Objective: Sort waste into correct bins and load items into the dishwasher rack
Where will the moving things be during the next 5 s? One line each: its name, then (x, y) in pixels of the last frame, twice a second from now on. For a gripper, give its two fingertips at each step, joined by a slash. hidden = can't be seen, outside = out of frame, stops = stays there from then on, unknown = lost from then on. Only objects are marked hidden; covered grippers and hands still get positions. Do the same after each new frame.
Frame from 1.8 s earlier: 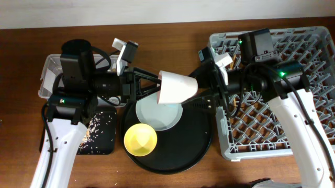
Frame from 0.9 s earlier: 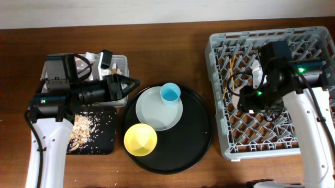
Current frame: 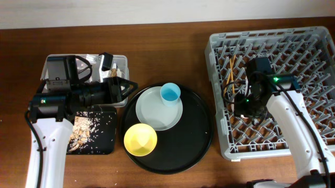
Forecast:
pale pink cup: (244, 109) (244, 109) (247, 111) (242, 120) (239, 122) (238, 123) stops
light blue cup: (170, 95) (170, 95) (170, 95) (170, 95) (170, 95) (170, 95) (171, 93) (172, 73) (180, 76) (189, 84) (190, 85)
robot's left gripper: (129, 86)/(136, 85) (129, 88)/(136, 87) (129, 88)/(136, 87) (129, 89)/(136, 88) (129, 90)/(136, 89) (154, 95)/(164, 95) (163, 96)/(163, 96) (166, 74)/(166, 74) (173, 73)/(173, 73) (186, 83)/(186, 83) (186, 81)/(188, 82)
robot's right gripper: (237, 112)/(252, 114) (236, 114)/(251, 116) (242, 114)/(258, 115) (238, 126)/(252, 128) (234, 128)/(256, 130) (241, 107)/(264, 108) (242, 111)/(264, 112) (220, 93)/(246, 90) (202, 96)/(208, 72) (198, 102)/(197, 74) (198, 97)/(196, 79)

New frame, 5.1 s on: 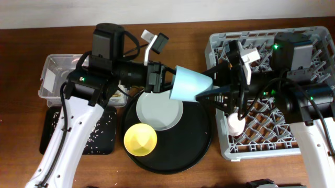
light blue cup: (190, 85) (199, 81) (239, 90) (237, 93) (233, 97) stops
yellow bowl: (140, 139) (140, 139) (140, 139) (140, 139) (140, 139) (140, 139) (141, 138) (142, 137) (143, 116) (199, 71) (220, 59)
robot's left gripper: (185, 78)/(188, 80) (147, 70)/(156, 68) (130, 78)/(141, 76) (129, 80)/(140, 78) (126, 81)/(136, 79) (76, 85)/(86, 79) (44, 107)/(65, 89) (44, 108)/(66, 90) stops
robot's right gripper: (197, 96)/(197, 80) (206, 88)/(216, 81) (231, 89)/(246, 89) (231, 92)/(248, 92) (227, 92)/(248, 93) (162, 121)/(175, 113) (121, 161)/(130, 146) (130, 152)/(132, 149) (129, 140)/(129, 140) (199, 69)/(199, 69) (228, 57)/(228, 57)

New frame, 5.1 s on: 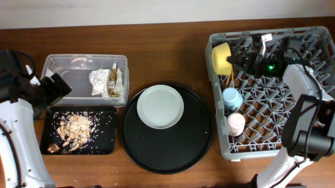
yellow bowl: (222, 59) (229, 62) (231, 65) (233, 66) (237, 68) (243, 76) stops
robot's right gripper: (228, 59)/(228, 59) (250, 59)/(249, 60) (266, 56)/(267, 59) (223, 63)/(223, 63) (244, 68)/(244, 68) (217, 64)/(217, 64) (163, 101)/(166, 99) (144, 124)/(149, 119) (146, 125)/(150, 120) (139, 123)/(145, 116) (143, 127)/(145, 125)

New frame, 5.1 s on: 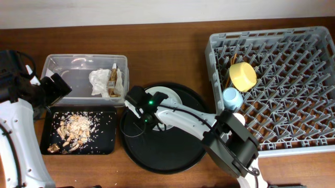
pale grey plate: (160, 108) (192, 64) (241, 48) (264, 57) (263, 64) stops
robot's right gripper: (144, 125)/(144, 125) (150, 88)/(150, 88) (259, 51)/(259, 51) (264, 56)/(264, 56) (260, 56)/(270, 58) (271, 56)/(302, 63) (271, 57)/(302, 64) (284, 64)/(322, 71) (301, 164)/outside (263, 126)/(301, 118) (229, 119)/(256, 115)

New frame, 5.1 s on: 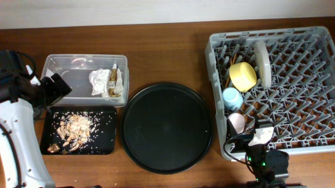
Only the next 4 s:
robot's left gripper: (44, 110)/(68, 89) (44, 110)/(68, 89) (44, 109)/(68, 89) (67, 101)/(95, 89) (84, 124)/(108, 117) (83, 123)/(110, 119) stops
robot's right gripper: (229, 120)/(255, 116) (229, 120)/(255, 116) (229, 120)/(255, 116) (229, 120)/(255, 116) (229, 120)/(255, 117) (229, 120)/(255, 117) (229, 120)/(255, 117) (250, 106)/(280, 107) (242, 112)/(270, 114)

